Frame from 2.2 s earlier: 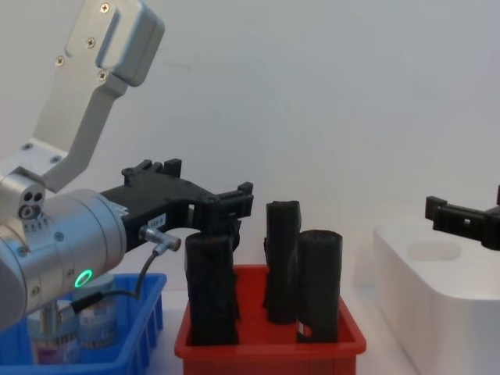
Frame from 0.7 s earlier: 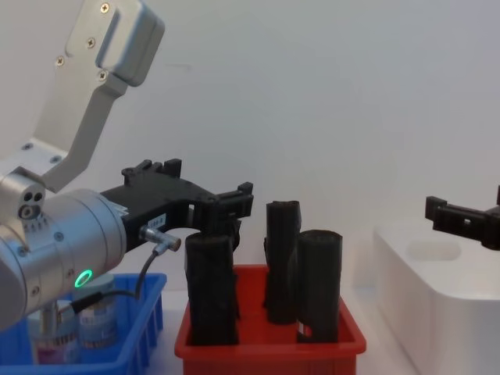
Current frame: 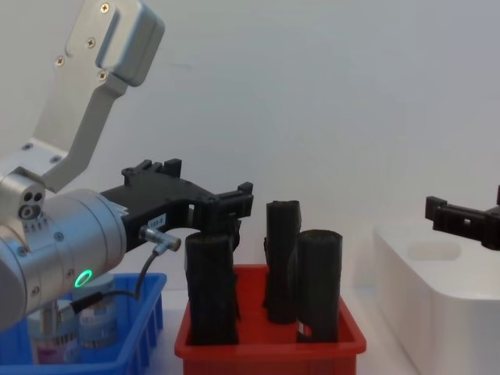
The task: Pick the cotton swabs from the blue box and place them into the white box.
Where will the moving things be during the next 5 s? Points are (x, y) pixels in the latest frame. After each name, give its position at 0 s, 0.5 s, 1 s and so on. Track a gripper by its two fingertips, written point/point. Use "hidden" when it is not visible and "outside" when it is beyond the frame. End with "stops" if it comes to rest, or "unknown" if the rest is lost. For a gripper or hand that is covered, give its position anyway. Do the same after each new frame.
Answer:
black roll of garbage bags: (318, 301) (318, 301) (318, 301) (318, 301) (318, 301) (317, 300) (315, 300) (313, 276) (322, 193) (370, 116) (450, 92)
right gripper: (431, 209)/(498, 196) (424, 209)/(495, 196) (383, 229)/(445, 211) (339, 246)/(396, 222) (300, 256)/(356, 228) (289, 255)/(335, 231) (283, 255)/(312, 236) (285, 224)/(308, 209) (302, 132)/(322, 121) (357, 49)/(376, 40) (439, 22)/(460, 14)

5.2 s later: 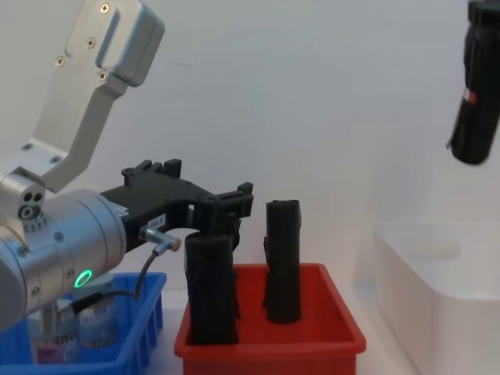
black roll of garbage bags: (482, 83) (488, 273) (488, 308) stops
left gripper: (174, 169)/(246, 197) (174, 169)/(246, 197) (153, 159)/(225, 187) (69, 156)/(145, 182) (1, 191)/(74, 211) (2, 231)/(61, 249) (9, 252)/(73, 266) (24, 281)/(83, 297) (28, 303)/(85, 317) (27, 313)/(85, 327) (30, 309)/(86, 323)
right gripper: (473, 12)/(494, 4) (463, 99)/(498, 87) (449, 138)/(498, 129) (447, 148)/(498, 139) stops

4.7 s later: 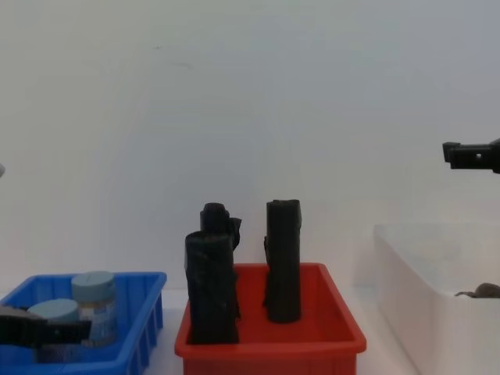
cotton swab jar with blue lid: (55, 341) (58, 331) (60, 321) (78, 239) (120, 139) (192, 39) (262, 25) (294, 46) (316, 61) (331, 75) (344, 81)
left gripper: (27, 315)/(86, 330) (32, 305)/(85, 319) (37, 296)/(85, 308) (57, 214)/(103, 228) (101, 115)/(146, 129) (175, 16)/(216, 28) (246, 0)/(287, 7) (282, 21)/(322, 31) (305, 37)/(345, 48) (321, 51)/(361, 62) (334, 57)/(374, 68)
right gripper: (447, 152)/(498, 143) (447, 152)/(498, 143) (447, 152)/(498, 143) (438, 148)/(498, 130) (411, 141)/(475, 113) (362, 130)/(420, 95) (342, 134)/(401, 97) (329, 145)/(387, 107) (321, 148)/(380, 109) (316, 144)/(376, 106) (314, 137)/(372, 103)

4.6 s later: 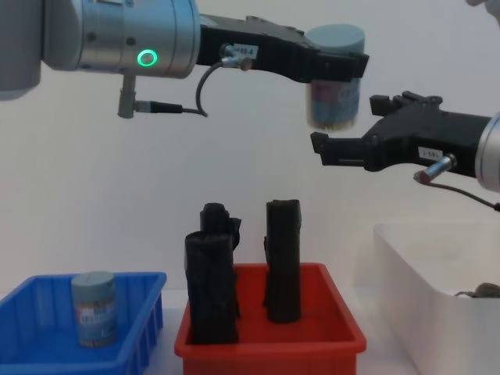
cotton swab jar with blue lid: (334, 77) (347, 82) (355, 85) (355, 85) (369, 93) (405, 115) (462, 166) (486, 226) (484, 281) hidden hidden
left gripper: (324, 54)/(364, 65) (336, 58)/(377, 69) (344, 61)/(385, 71) (342, 57)/(389, 73) (337, 50)/(395, 76) stops
right gripper: (316, 143)/(375, 105) (314, 136)/(371, 102) (315, 130)/(365, 102) (317, 128)/(359, 105) (330, 134)/(373, 113) (365, 152)/(409, 132) (424, 198)/(467, 181) (454, 240)/(496, 225) (455, 249)/(498, 236) (462, 233)/(498, 222) (473, 185)/(498, 177)

